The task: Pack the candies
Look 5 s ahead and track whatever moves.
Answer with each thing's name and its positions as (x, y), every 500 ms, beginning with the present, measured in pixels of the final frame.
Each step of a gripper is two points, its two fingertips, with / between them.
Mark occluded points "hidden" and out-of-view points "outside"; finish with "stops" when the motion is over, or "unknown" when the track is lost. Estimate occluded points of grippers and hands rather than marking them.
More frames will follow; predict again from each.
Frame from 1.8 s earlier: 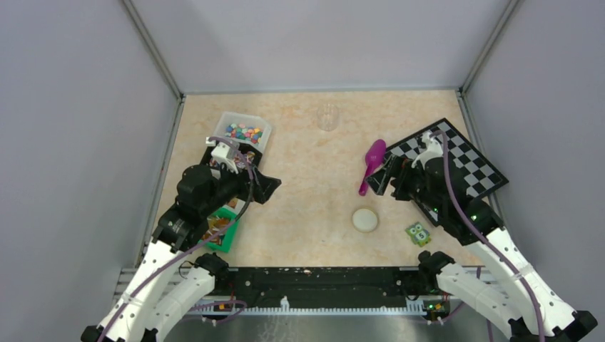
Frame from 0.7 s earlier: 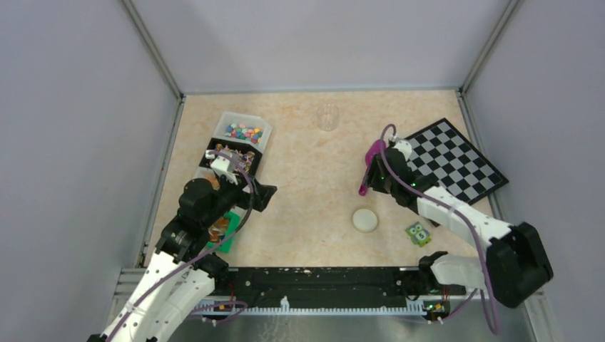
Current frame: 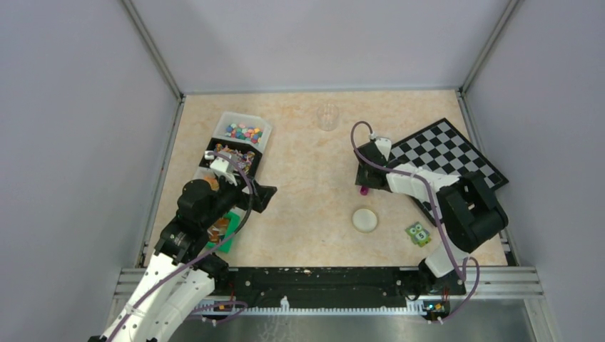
magenta plastic scoop: (373, 162) (373, 162) (366, 158) (339, 168) (321, 177) (310, 186) (300, 188) (293, 190) (289, 195) (283, 195) (279, 192)
robot's left gripper: (253, 179)/(275, 187) (253, 179)/(275, 187) (253, 179)/(275, 187) (256, 177)/(277, 185) (288, 169)/(296, 165) (298, 168)/(301, 164) (290, 168)/(290, 168) (279, 164)/(279, 164) (269, 174)/(269, 174) (266, 179)/(266, 179) (259, 189)/(264, 165)
robot's right gripper: (362, 180)/(373, 182) (363, 181)/(371, 182) (362, 180)/(367, 180) (339, 189)/(342, 190) (328, 201)/(328, 201) (319, 215)/(320, 215) (315, 211)/(322, 208) (311, 216)/(322, 193) (311, 217)/(315, 198) (308, 215)/(309, 208) (306, 207)/(308, 202)

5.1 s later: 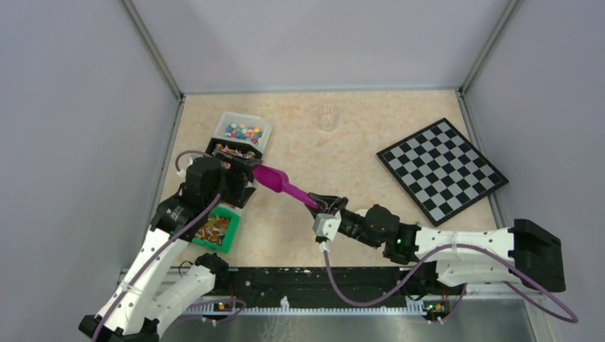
magenta plastic scoop: (280, 183) (292, 179) (287, 177) (290, 183) (288, 194) (295, 193) (294, 197) (292, 198) (288, 197) (288, 189) (278, 186)
robot's left gripper: (253, 186)/(259, 161) (226, 180)/(245, 161) (218, 178)/(237, 164) (262, 171)/(273, 182) (281, 191)/(286, 207) (294, 207)/(294, 207) (294, 210)/(294, 210) (295, 211)/(295, 211) (295, 210)/(295, 211) (269, 172)/(288, 189) (209, 177)/(236, 164)
robot's right gripper: (306, 201)/(308, 195) (312, 192)/(316, 188) (312, 181)/(316, 178) (317, 181)/(319, 177) (314, 189)/(316, 185) (313, 195)/(317, 183) (309, 203)/(312, 189) (306, 201)/(309, 191) (306, 196)/(307, 193) (306, 188)/(308, 185) (295, 184)/(298, 180)

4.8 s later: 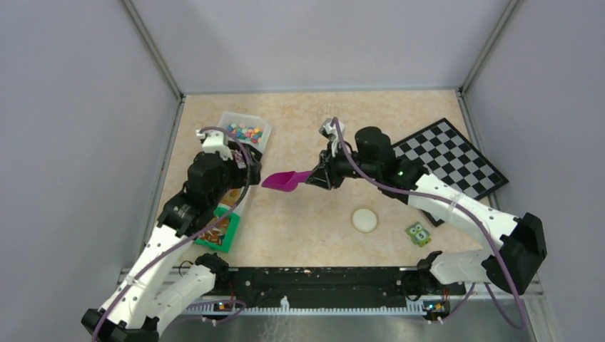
magenta plastic scoop: (287, 180) (259, 199) (235, 213) (230, 215) (224, 218) (222, 219) (223, 219) (224, 219) (226, 219) stops
robot's left gripper: (231, 166)/(259, 164) (169, 201)/(188, 178) (150, 236)/(153, 209) (159, 242)/(159, 220) (171, 245)/(172, 228) (169, 243)/(169, 233) (171, 243)/(171, 232) (172, 244)/(173, 231) (175, 247)/(176, 232) (171, 249)/(173, 224) (164, 242)/(166, 216)
robot's right gripper: (305, 180)/(308, 176) (274, 201)/(277, 197) (240, 212)/(243, 207) (230, 216)/(233, 210) (227, 218)/(229, 212) (231, 222)/(233, 217) (231, 221)/(233, 216) (231, 217)/(233, 213) (236, 218)/(238, 214) (240, 219)/(242, 214) (243, 218)/(245, 214)

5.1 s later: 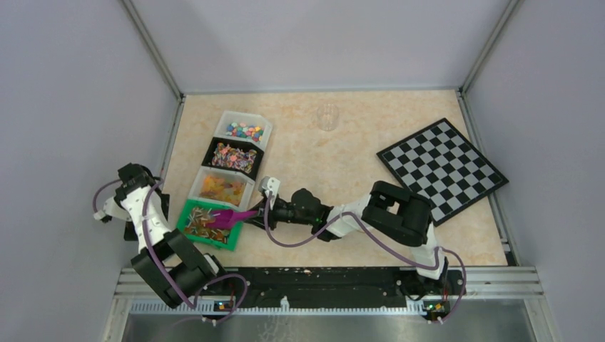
magenta plastic scoop: (231, 218) (234, 216) (236, 212) (239, 209) (249, 198) (267, 177) (296, 152) (326, 129) (341, 114) stops
robot's left gripper: (162, 241)/(164, 214) (161, 239)/(164, 213) (161, 238)/(164, 212) (155, 229)/(160, 202) (158, 211)/(164, 182) (173, 196)/(181, 169) (205, 166)/(219, 150) (233, 164)/(251, 162) (235, 170)/(255, 172) stops
robot's right gripper: (244, 218)/(246, 213) (247, 215)/(249, 210) (252, 214)/(253, 209) (257, 211)/(259, 205) (267, 205)/(269, 199) (290, 183)/(293, 177) (314, 167)/(318, 162) (343, 135)/(348, 132) (349, 121)/(354, 118) stops

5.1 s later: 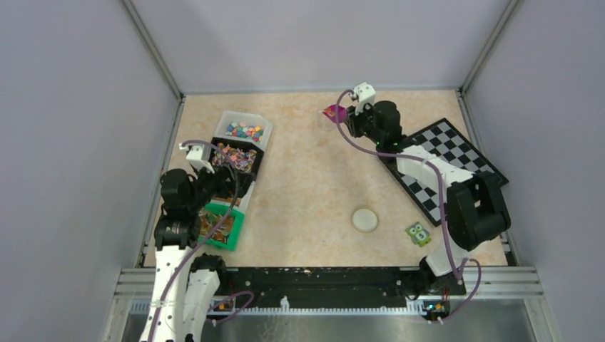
magenta plastic scoop: (339, 114) (340, 114) (341, 115) (341, 115) (339, 114) (337, 113) (342, 114) (358, 119) (381, 135) (406, 146) (415, 152)
robot's left gripper: (232, 171)/(253, 174) (231, 171)/(253, 173) (231, 171)/(253, 173) (230, 171)/(252, 173) (230, 171)/(252, 173) (231, 172)/(253, 174) (232, 172)/(254, 174) (262, 153)/(278, 153) (301, 130)/(316, 126) (312, 112)/(323, 108) (312, 111)/(322, 108)
robot's right gripper: (345, 119)/(350, 116) (345, 119)/(349, 117) (344, 116)/(349, 113) (346, 117)/(350, 114) (346, 113)/(350, 110) (340, 113)/(344, 110) (341, 112)/(345, 109) (367, 137)/(373, 135) (403, 160)/(408, 157) (421, 166)/(428, 163) (433, 175)/(439, 171)

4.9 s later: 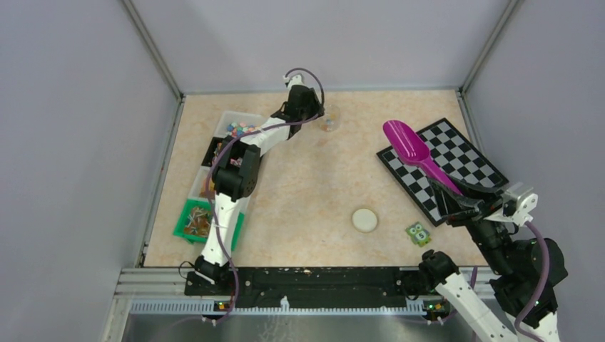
magenta plastic scoop: (415, 151) (416, 154) (416, 155) (414, 156) (386, 168) (349, 182) (313, 197) (271, 208) (245, 212) (242, 214) (244, 219)
clear plastic jar: (327, 117) (329, 119) (324, 126) (325, 138) stops
robot's left gripper: (312, 112)/(322, 108) (318, 115)/(321, 114) (313, 124)/(314, 124) (311, 136)/(312, 135) (309, 139)/(317, 139) (272, 114)/(295, 112) (217, 152)/(247, 147) (170, 202)/(186, 177) (163, 239)/(166, 215) (165, 238)/(167, 218) (174, 239)/(175, 222)
robot's right gripper: (432, 174)/(439, 171) (432, 176)/(439, 173) (432, 177)/(438, 173) (431, 177)/(437, 174) (430, 180)/(437, 177) (382, 184)/(387, 180) (331, 198)/(334, 194) (284, 209)/(286, 204) (257, 213)/(259, 207) (251, 215)/(254, 209) (254, 220)/(256, 214)

